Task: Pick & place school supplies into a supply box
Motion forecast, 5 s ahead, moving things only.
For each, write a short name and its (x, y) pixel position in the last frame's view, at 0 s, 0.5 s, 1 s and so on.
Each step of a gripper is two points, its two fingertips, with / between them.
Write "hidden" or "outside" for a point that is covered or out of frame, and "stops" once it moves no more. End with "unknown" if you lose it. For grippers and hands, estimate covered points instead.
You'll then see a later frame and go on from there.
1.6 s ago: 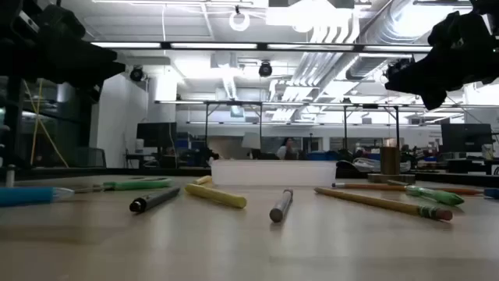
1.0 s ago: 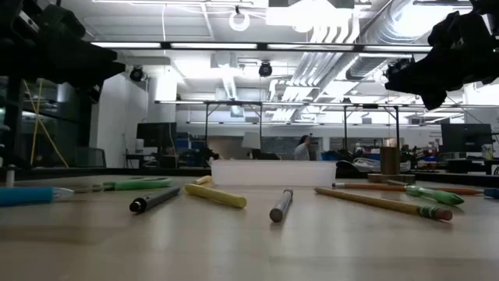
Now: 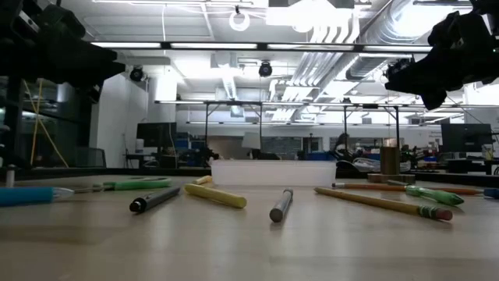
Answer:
robot's left gripper: (125, 70)/(115, 57) (125, 70)/(115, 57) (125, 70)/(115, 57) (125, 70)/(115, 57) (125, 70)/(115, 57) (125, 70)/(115, 57) (132, 62)/(126, 50) (133, 47)/(128, 34) (150, 67)/(149, 54) (152, 95)/(157, 82) (163, 108)/(173, 97)

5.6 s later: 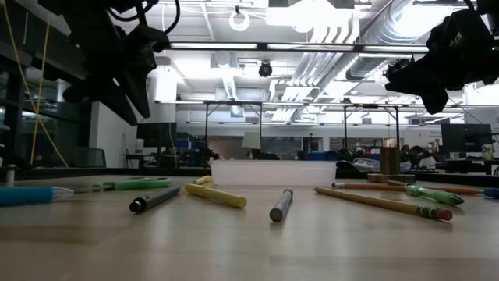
robot's left gripper: (136, 125)/(149, 116) (141, 147)/(155, 143) (146, 161)/(159, 158) (148, 160)/(162, 158) (139, 161)/(153, 160) (146, 160)/(160, 158) (145, 160)/(160, 158) (137, 176)/(152, 176) (134, 187)/(149, 189) (135, 191)/(149, 193) (138, 190)/(147, 192)

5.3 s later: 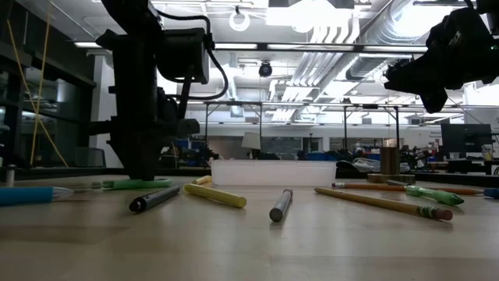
green-handled scissors: (122, 185) (113, 181) (104, 177) (116, 153) (143, 118) (178, 76) (211, 33) hidden hidden hidden hidden
robot's left gripper: (138, 189)/(146, 191) (137, 188)/(144, 190) (126, 173)/(133, 176) (132, 167)/(139, 169) (161, 122)/(168, 121) (205, 69)/(210, 62) (243, 2)/outside outside outside outside outside

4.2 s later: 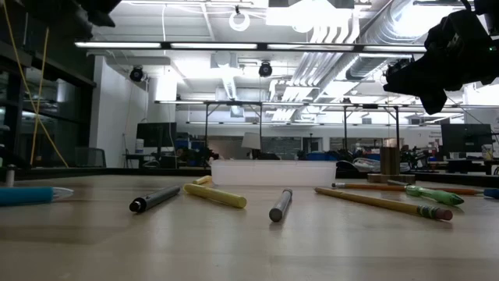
green-handled scissors: hidden hidden hidden hidden (208, 7) (211, 13) (220, 26) (224, 26) (228, 26) (230, 29) (236, 34)
robot's left gripper: outside outside outside outside (204, 11)/(202, 1) (204, 13)/(202, 3) (223, 27)/(224, 18) (233, 18)/(237, 10) (230, 19)/(235, 12) (234, 16)/(238, 10) (250, 20)/(255, 16)

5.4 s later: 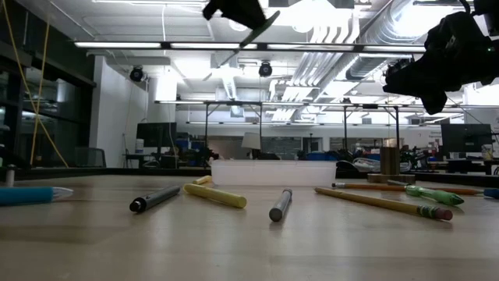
green-handled scissors: (244, 43) (246, 42) (259, 53) (271, 63) (280, 76) (281, 81) (280, 92) (280, 109) (282, 122) (281, 124) (280, 134)
robot's left gripper: (262, 28)/(267, 26) (263, 27)/(268, 25) (269, 36)/(274, 34) (284, 54)/(288, 52) (302, 63)/(306, 62) (300, 67)/(304, 67) (299, 73)/(303, 72) (301, 103)/(304, 103) (304, 110)/(307, 111) (303, 111)/(306, 112) (298, 129)/(300, 129)

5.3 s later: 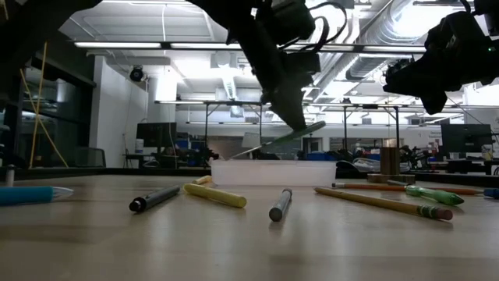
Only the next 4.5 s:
green-handled scissors: (279, 140) (277, 151) (275, 158) (274, 158) (268, 160) (268, 160) (265, 164) (257, 172) (253, 178) (254, 180)
translucent white plastic box: (274, 173) (272, 173) (271, 173) (271, 173) (269, 173) (269, 173) (262, 173) (255, 173) stops
yellow-orange marker: (201, 181) (201, 181) (200, 181) (200, 181) (200, 181) (200, 181) (196, 183) hidden (179, 180) (175, 180)
robot's left gripper: (301, 131)/(304, 132) (299, 150)/(301, 151) (293, 151)/(296, 152) (292, 152)/(295, 152) (288, 153)/(292, 154) (289, 153)/(292, 154) (288, 158)/(291, 159) (282, 167)/(285, 167) (281, 176)/(285, 177) (283, 175)/(288, 176)

